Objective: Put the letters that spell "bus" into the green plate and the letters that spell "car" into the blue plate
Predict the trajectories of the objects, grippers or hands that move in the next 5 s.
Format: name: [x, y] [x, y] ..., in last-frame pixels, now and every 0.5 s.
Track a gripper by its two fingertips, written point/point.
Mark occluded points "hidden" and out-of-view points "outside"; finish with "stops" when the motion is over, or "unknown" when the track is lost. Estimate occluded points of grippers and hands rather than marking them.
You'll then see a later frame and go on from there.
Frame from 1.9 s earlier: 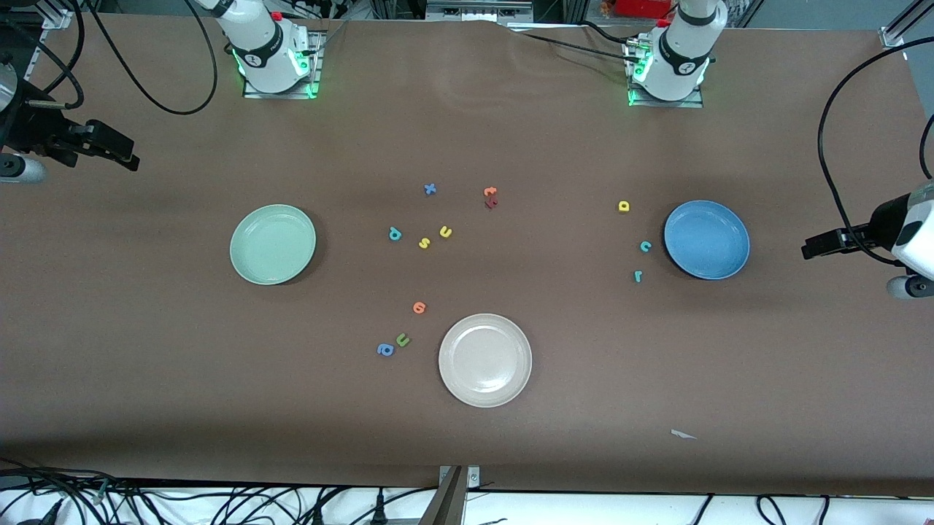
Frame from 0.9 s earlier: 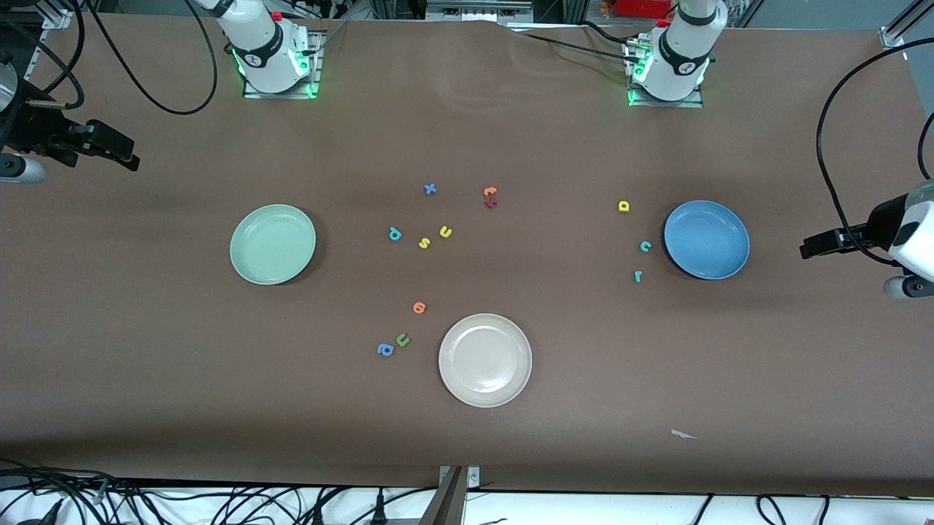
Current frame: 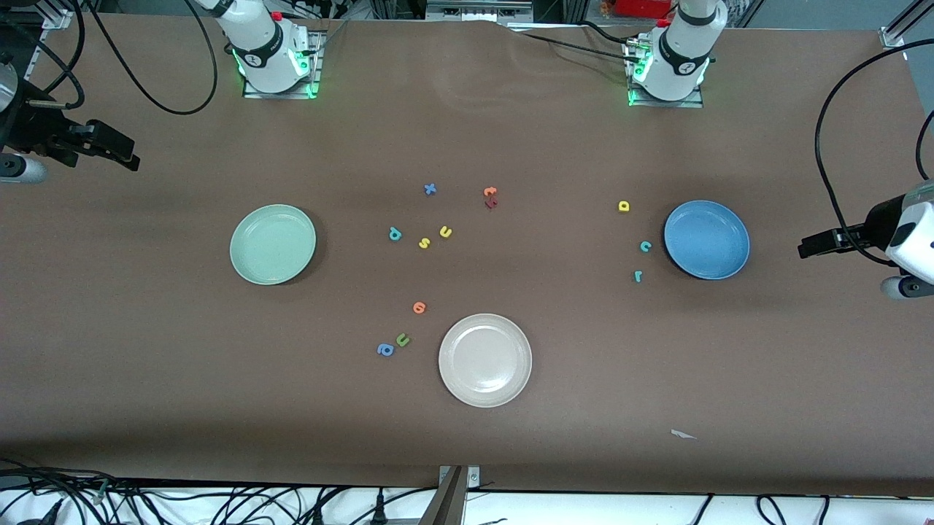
robot's left gripper: [800, 251]/[853, 244] [800, 251]/[852, 244] [799, 251]/[851, 244] [796, 251]/[847, 244] [796, 251]/[848, 244] [796, 251]/[848, 244] [796, 251]/[847, 244] [796, 250]/[847, 242] [796, 248]/[847, 240] [800, 248]/[851, 240] [774, 242]/[822, 233]

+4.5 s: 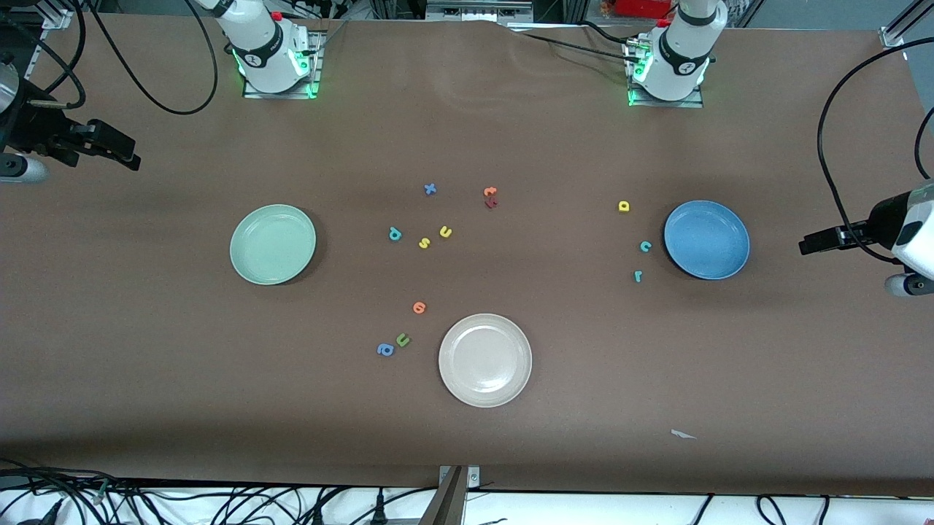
robot's left gripper: [801, 248]/[852, 240] [768, 241]/[816, 232] [701, 239]/[745, 232] [649, 240]/[686, 233] [627, 222]/[660, 215] [614, 212]/[642, 205] [615, 211]/[636, 205] [616, 211]/[633, 206] [617, 210]/[628, 208] [619, 215]/[629, 213] [670, 233]/[681, 231]
robot's right gripper: [80, 162]/[136, 166] [80, 162]/[136, 166] [108, 171]/[163, 175] [215, 205]/[263, 214] [303, 220]/[346, 227] [346, 222]/[373, 225] [374, 227]/[399, 228] [381, 235]/[404, 236] [385, 234]/[406, 234] [389, 235]/[401, 235] [374, 237]/[386, 238]

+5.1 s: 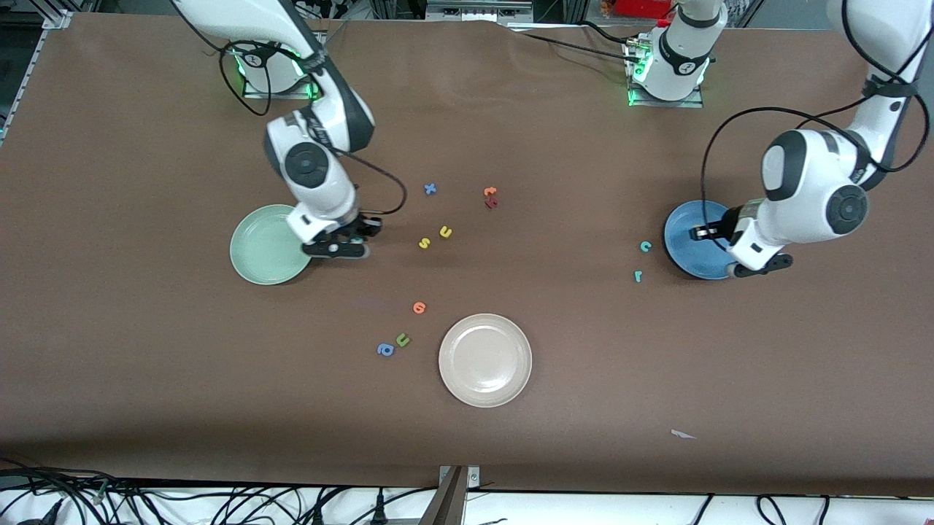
robot's left gripper: [690, 234]/[701, 232] [702, 229]/[713, 228] [696, 239]/[726, 234] [672, 254]/[709, 249] [638, 275]/[670, 265] [629, 284]/[652, 274] [630, 284]/[653, 275] [628, 283]/[649, 274] [629, 283]/[648, 274] [632, 282]/[645, 275] [637, 280]/[641, 278]
robot's right gripper: [353, 237]/[365, 238] [266, 239]/[279, 239] [263, 235]/[286, 233] [292, 236]/[330, 240] [377, 232]/[402, 246] [418, 240]/[436, 254] [421, 235]/[438, 248] [422, 240]/[433, 248] [414, 243]/[421, 248] [353, 244]/[361, 248] [269, 243]/[278, 245]

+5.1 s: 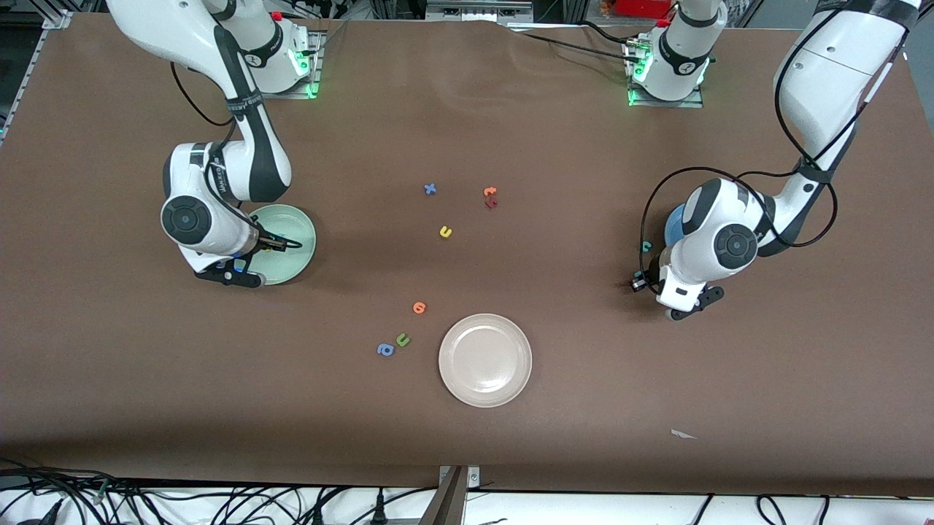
robot's left gripper: [638, 281]/[641, 279] [661, 284]/[664, 282] [713, 253]/[717, 252] [731, 233]/[735, 232] [716, 237]/[730, 235] [696, 243]/[733, 240] [650, 248]/[688, 253] [634, 247]/[660, 250] [636, 241]/[660, 245] [634, 240]/[654, 243] [641, 244]/[662, 247]
robot's right gripper: [263, 243]/[272, 245] [257, 241]/[267, 243] [253, 235]/[286, 243] [341, 222]/[373, 237] [418, 225]/[440, 236] [434, 226]/[454, 236] [437, 227]/[451, 235] [429, 232]/[438, 237] [344, 234]/[355, 238] [282, 230]/[293, 232] [273, 229]/[298, 233]

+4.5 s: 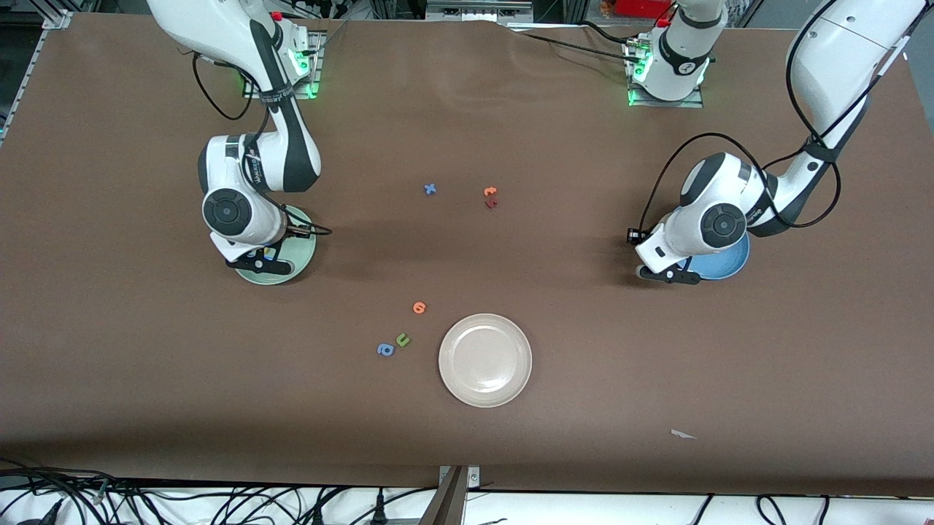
robot's left gripper: [634, 241]/[654, 243] [641, 244]/[662, 247] [636, 248]/[656, 250] [636, 248]/[655, 249] [639, 248]/[652, 249] [638, 247]/[650, 248] [643, 248]/[648, 248] [647, 248]/[652, 249] [651, 253]/[657, 253] [664, 249]/[671, 248] [687, 237]/[693, 238]
robot's right gripper: [282, 231]/[293, 232] [272, 229]/[299, 233] [254, 226]/[297, 231] [201, 217]/[251, 226] [166, 195]/[220, 205] [116, 198]/[169, 208] [85, 162]/[142, 169] [76, 166]/[132, 171] stops

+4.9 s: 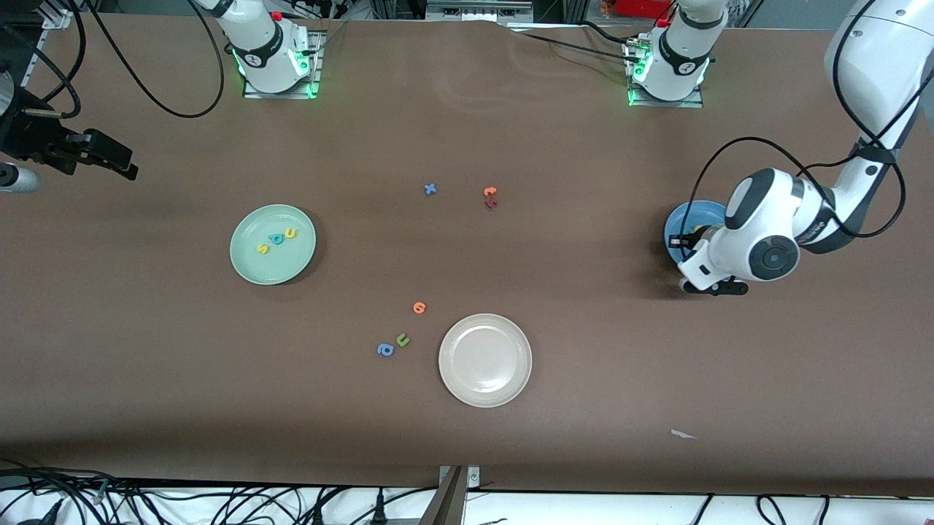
robot's left gripper: [682, 238]/[688, 239] [684, 240]/[710, 241] [729, 238]/[773, 233] [781, 235]/[830, 226] [781, 241]/[830, 229] [781, 238]/[831, 224] [790, 239]/[838, 227] [795, 235]/[846, 230] [808, 236]/[863, 233] [807, 236]/[864, 238] [821, 239]/[880, 241]

